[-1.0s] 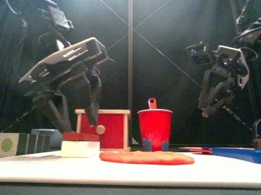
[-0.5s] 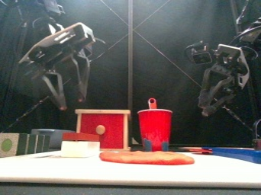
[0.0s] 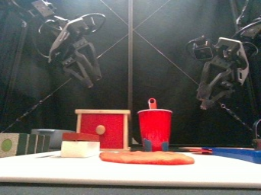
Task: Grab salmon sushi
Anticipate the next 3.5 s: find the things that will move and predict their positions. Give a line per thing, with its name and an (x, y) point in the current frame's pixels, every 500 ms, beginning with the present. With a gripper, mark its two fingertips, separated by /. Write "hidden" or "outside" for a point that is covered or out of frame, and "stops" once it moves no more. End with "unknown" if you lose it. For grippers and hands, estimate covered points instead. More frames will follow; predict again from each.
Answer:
left gripper: (91, 86)/(98, 79) (96, 69)/(97, 59) (91, 76)/(93, 68) (82, 78)/(85, 72) (76, 86)/(80, 81) (72, 90)/(77, 86) (69, 94)/(73, 90) (69, 94)/(73, 90)
right gripper: (199, 99)/(203, 108) (198, 95)/(202, 105) (193, 88)/(199, 100) (168, 74)/(187, 96) (121, 94)/(154, 113) (87, 116)/(125, 131) (70, 130)/(111, 143) (67, 135)/(108, 148)

